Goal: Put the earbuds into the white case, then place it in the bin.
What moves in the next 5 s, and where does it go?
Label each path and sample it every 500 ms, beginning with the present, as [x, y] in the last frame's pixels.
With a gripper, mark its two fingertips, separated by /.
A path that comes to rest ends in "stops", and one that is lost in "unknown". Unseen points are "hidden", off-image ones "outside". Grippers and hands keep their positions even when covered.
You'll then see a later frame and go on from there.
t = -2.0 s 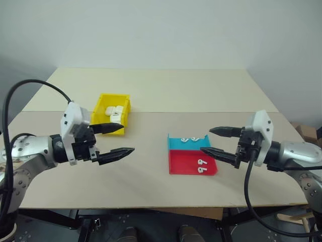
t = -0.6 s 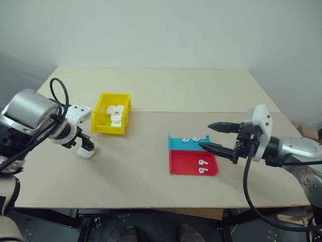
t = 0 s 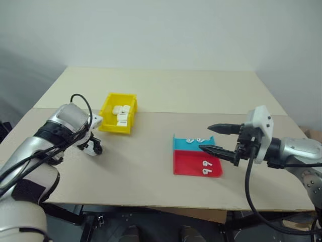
white earbud charging case: [92, 148] [88, 151] [113, 125] [152, 139] [156, 149] [157, 150] [157, 144] [159, 131] [162, 123] stops
white earbud: [207, 171] [203, 170] [205, 171] [204, 170] [202, 170] [202, 170] [201, 166] [184, 133] [165, 110] [166, 114] [167, 118]
left gripper: [100, 151]/[87, 146] [94, 152]/[84, 149] [112, 122]/[122, 136] [151, 131]/[159, 154] [158, 139]/[161, 166] [159, 139]/[162, 167] [158, 135]/[164, 160] [158, 125]/[167, 146] [161, 119]/[171, 138] stops
right gripper: [207, 128]/[198, 146] [209, 126]/[199, 145] [208, 132]/[200, 151] [200, 156]/[199, 175] [201, 161]/[200, 175] [201, 166]/[201, 174] [200, 161]/[198, 169] [184, 130]/[181, 136] [165, 107]/[160, 112] [167, 107]/[160, 117] [169, 108]/[160, 123]

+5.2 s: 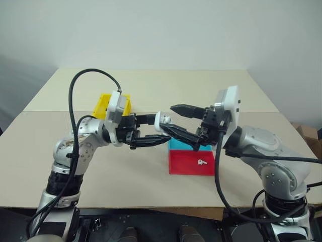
white earbud charging case: [163, 123] [161, 121] [156, 121] [148, 124] [145, 125] [144, 125] [143, 124] [143, 124] [149, 119] [156, 113] [164, 107]
white earbud: [167, 119] [165, 117] [159, 117] [152, 119] [148, 120] [147, 120] [146, 119] [146, 119] [152, 114] [159, 108] [166, 102]
white earbud: hidden hidden [195, 139] [194, 139] [192, 139] [191, 139] [191, 139] [192, 139] [184, 130] [175, 118] [165, 106]
left gripper: [162, 119]/[172, 138] [160, 117]/[170, 135] [155, 117]/[165, 135] [147, 119]/[158, 138] [144, 120]/[155, 139] [143, 119]/[154, 138] [142, 119]/[153, 138] [142, 119]/[153, 138] [148, 115]/[159, 133] [155, 109]/[166, 127] [163, 104]/[174, 120]
right gripper: [170, 108]/[159, 125] [181, 106]/[176, 114] [189, 113]/[190, 120] [191, 129]/[193, 143] [191, 134]/[193, 144] [191, 135]/[191, 142] [191, 136]/[191, 142] [192, 137]/[191, 142] [185, 126]/[183, 131] [176, 114]/[173, 117] [167, 101]/[163, 103]

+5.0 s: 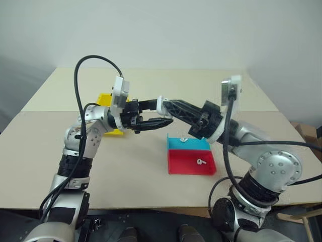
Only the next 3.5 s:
white earbud charging case: [164, 107] [163, 106] [164, 109] [169, 117] [173, 117] [145, 88] [124, 105] [110, 117]
white earbud: [166, 102] [166, 102] [167, 106] [168, 112] hidden hidden hidden hidden
white earbud: [165, 106] [166, 108] [167, 113] [169, 118] hidden hidden hidden hidden
left gripper: [163, 104]/[174, 120] [162, 103]/[172, 120] [162, 107]/[172, 122] [166, 114]/[176, 129] [169, 112]/[180, 128] [140, 85]/[153, 93] [120, 97]/[132, 98] [101, 102]/[116, 99]
right gripper: [167, 101]/[163, 103] [168, 103]/[160, 110] [172, 104]/[164, 115] [173, 108]/[170, 113] [163, 109]/[162, 112] [183, 95]/[182, 97] [182, 107]/[181, 109] [184, 118]/[183, 119]

